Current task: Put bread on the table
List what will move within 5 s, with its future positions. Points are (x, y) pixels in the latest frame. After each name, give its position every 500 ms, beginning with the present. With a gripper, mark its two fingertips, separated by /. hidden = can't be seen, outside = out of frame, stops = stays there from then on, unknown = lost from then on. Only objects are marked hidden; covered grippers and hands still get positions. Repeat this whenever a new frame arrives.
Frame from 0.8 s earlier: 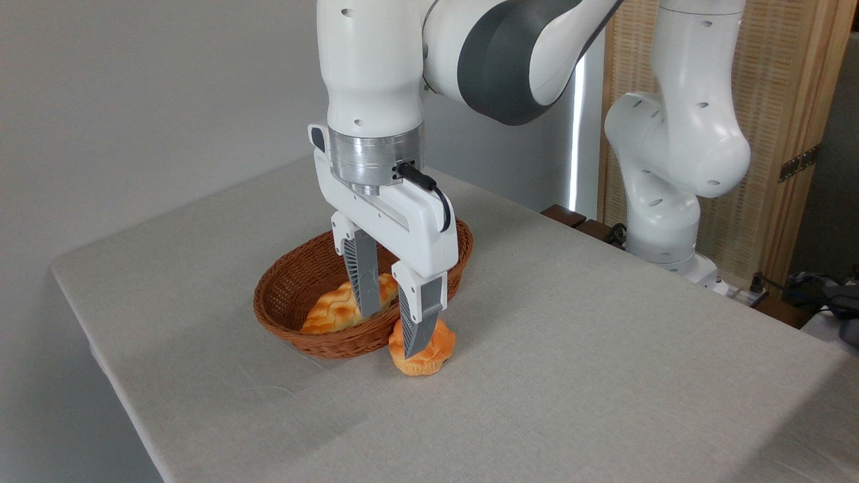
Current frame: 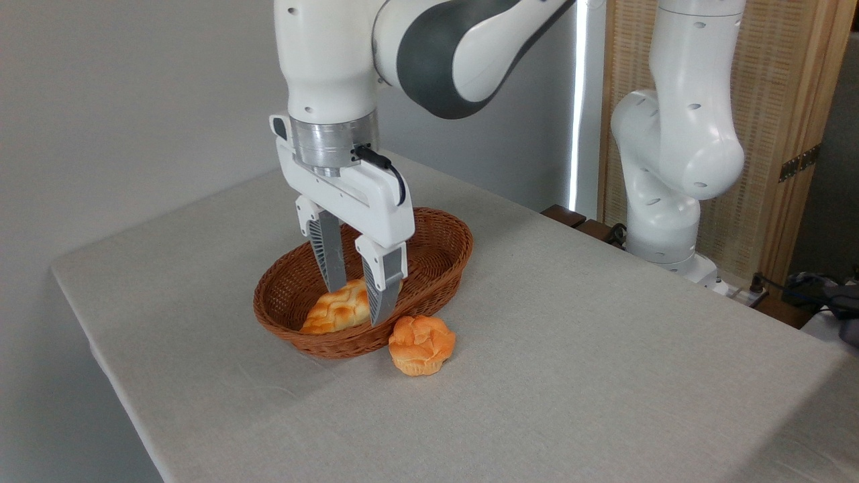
braided golden bread loaf: (348, 307) (348, 307) (348, 307) (348, 307) (348, 307) (348, 305) (343, 290) (338, 275) (363, 298) (395, 330) (417, 353)
robot gripper: (333, 294)/(373, 326) (331, 294)/(370, 326) (330, 295)/(367, 325) (327, 298)/(364, 327) (327, 298)/(362, 326) (333, 299)/(356, 321) (327, 281)/(353, 304) (321, 264)/(350, 288) (344, 284)/(376, 311) (374, 313)/(409, 345) (394, 334)/(432, 369)

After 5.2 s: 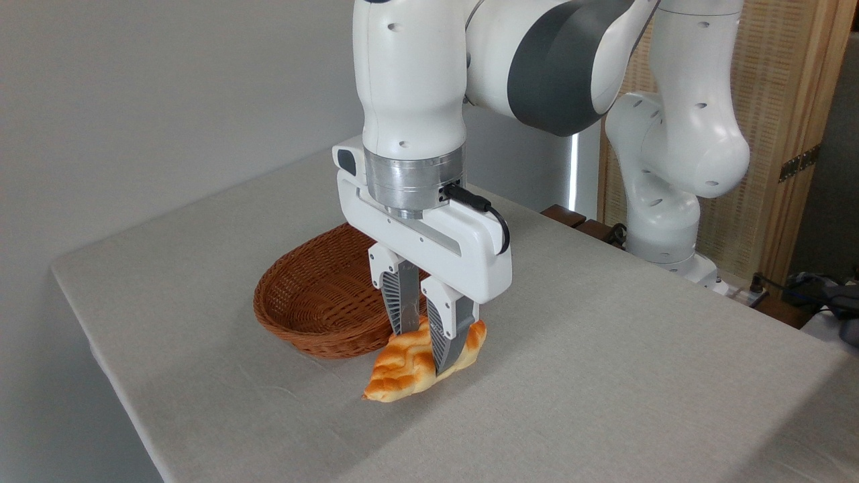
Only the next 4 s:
braided golden bread loaf: (423, 360) (424, 365) (427, 386) (429, 407) (432, 428) stops
robot gripper: (400, 341)/(439, 376) (401, 347)/(439, 384) (384, 336)/(426, 374) (366, 324)/(414, 365) (349, 313)/(401, 356) stops

